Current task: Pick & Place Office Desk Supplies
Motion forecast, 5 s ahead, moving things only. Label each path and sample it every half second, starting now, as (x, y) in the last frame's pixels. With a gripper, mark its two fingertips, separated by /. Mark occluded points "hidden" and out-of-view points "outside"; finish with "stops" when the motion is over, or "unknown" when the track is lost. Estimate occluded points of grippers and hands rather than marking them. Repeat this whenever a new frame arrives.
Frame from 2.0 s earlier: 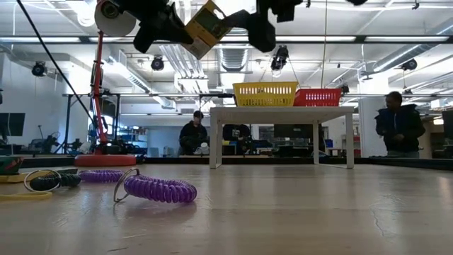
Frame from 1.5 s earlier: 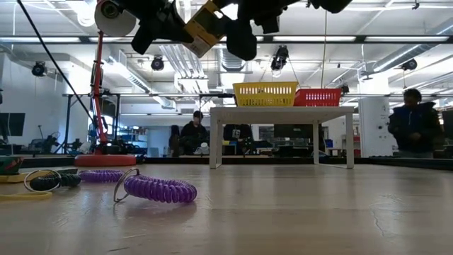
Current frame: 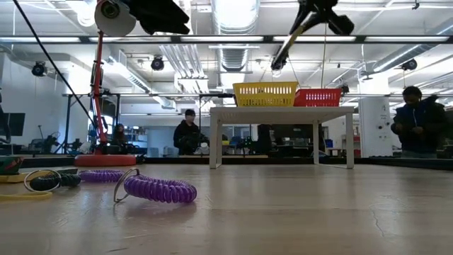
yellow crayon box: (289, 44) (269, 67) (258, 79) (261, 87) (265, 92) stops
purple coil keychain: (101, 176) (101, 176) (101, 176) (101, 176) (101, 176) (101, 176) (101, 176) (101, 176) (98, 176) (123, 158) (197, 83)
robot's left gripper: (190, 31)/(188, 21) (187, 35)/(185, 26) (187, 35)/(185, 26) (187, 36)/(185, 26) (186, 36)/(185, 27) (183, 41)/(182, 31) (173, 54)/(171, 44) (118, 130)/(109, 119) (119, 176)/(101, 179) (131, 167)/(129, 167) (213, 83)/(212, 83)
robot's right gripper: (290, 35)/(291, 36) (267, 64)/(268, 65) (253, 76)/(254, 77) (254, 77)/(258, 81) (267, 79)/(278, 86) (275, 22)/(284, 29) (261, 21)/(270, 28) (315, 55)/(324, 67) (314, 50)/(321, 63) (302, 53)/(310, 64) (246, 41)/(257, 64)

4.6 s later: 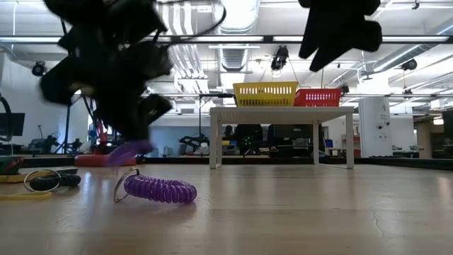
purple coil keychain: (130, 153) (214, 65) (224, 50) (220, 118) (223, 174) (224, 174) (224, 174) (224, 174) (230, 172) (247, 131) (278, 45)
robot's left gripper: (147, 152)/(145, 152) (224, 64)/(224, 64) (232, 47)/(232, 47) (232, 43)/(231, 42) (217, 9)/outside outside (162, 17)/(158, 2) (137, 27)/(131, 13) (133, 28)/(126, 14) (133, 28)/(126, 14) (136, 26)/(129, 12)
robot's right gripper: (304, 58)/(313, 69) (241, 46)/(252, 68) (224, 28)/(233, 48) (240, 62)/(240, 63) (283, 51)/(283, 51) (309, 10)/(309, 10) (273, 40)/(276, 46) (213, 129)/(227, 140) (215, 183)/(224, 184) (221, 133)/(222, 133) (268, 40)/(268, 40)

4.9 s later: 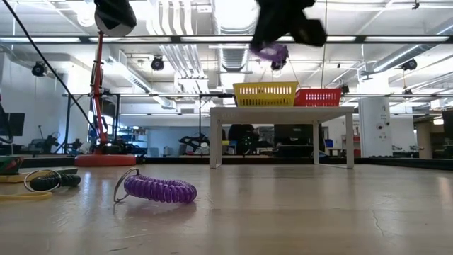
purple coil keychain: (270, 52) (312, 18) (323, 62) hidden hidden hidden hidden hidden hidden hidden hidden
purple coil keychain: (158, 188) (158, 188) (158, 188) (158, 188) (158, 188) (158, 188) (158, 188) (158, 188) (158, 190) (157, 195) (169, 192)
robot's left gripper: (135, 26)/(128, 12) (146, 16)/(139, 2) outside (177, 2)/outside outside outside outside (105, 9)/outside (99, 10)/outside (97, 12)/outside (94, 10)/outside
robot's right gripper: (254, 48)/(254, 49) (300, 17)/(300, 18) (311, 60)/(312, 60) (308, 94)/(313, 96) (304, 61)/(316, 67) outside/(309, 14) outside/(245, 1) (118, 83)/(145, 110) (163, 162)/(172, 170) (170, 209)/(174, 210) (177, 107)/(177, 107)

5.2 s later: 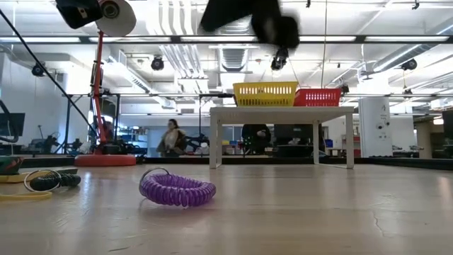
purple coil keychain: (177, 190) (177, 190) (177, 190) (177, 190) (179, 191) (187, 194) (235, 111) (271, 19) hidden hidden hidden
robot's left gripper: (93, 6)/outside outside outside outside outside outside outside outside outside outside (144, 5)/outside
robot's right gripper: (205, 36)/(205, 36) outside (324, 26)/(324, 26) outside/(264, 12) (175, 101)/(170, 121) (178, 198)/(169, 200) (232, 162)/(231, 162) (258, 1)/(258, 2) (311, 67)/(312, 67) (305, 91)/(311, 94) (304, 75)/(312, 80)

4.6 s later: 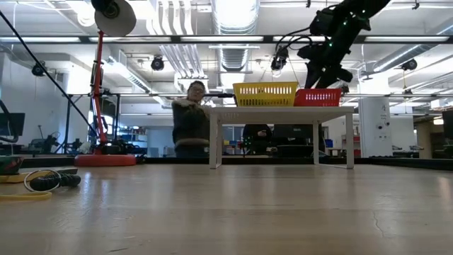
black coil keychain: (54, 181) (54, 181) (54, 181) (54, 181) (50, 183) (70, 180) (70, 175) (82, 151) (120, 94) hidden hidden
robot's left gripper: outside (142, 8)/outside (108, 38)/(103, 22) (100, 91)/(77, 80) (104, 181)/(67, 181) (102, 173)/(70, 173) (69, 187)/(44, 188) (71, 176)/(70, 176) (101, 112)/(101, 112) outside outside
robot's right gripper: (304, 91)/(311, 94) (303, 66)/(311, 72) outside/(312, 5) outside outside outside outside outside outside outside outside

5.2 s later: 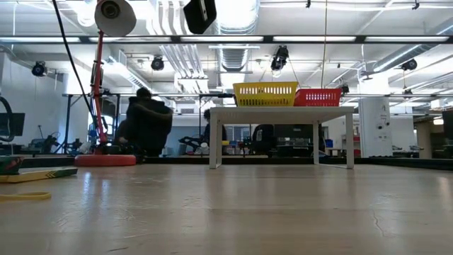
yellow and green crayon box: (25, 174) (25, 174) (25, 174) (25, 174) (25, 174) (25, 174) (25, 174) (25, 174) (25, 174) (16, 152) (33, 50)
robot's left gripper: outside outside outside outside outside (76, 55)/(74, 32) (27, 69)/(24, 50) (1, 119)/outside outside outside outside
robot's right gripper: outside outside outside outside (296, 44)/(297, 45) (303, 81)/(307, 84) (303, 49)/(311, 56) outside/(331, 5) outside outside outside

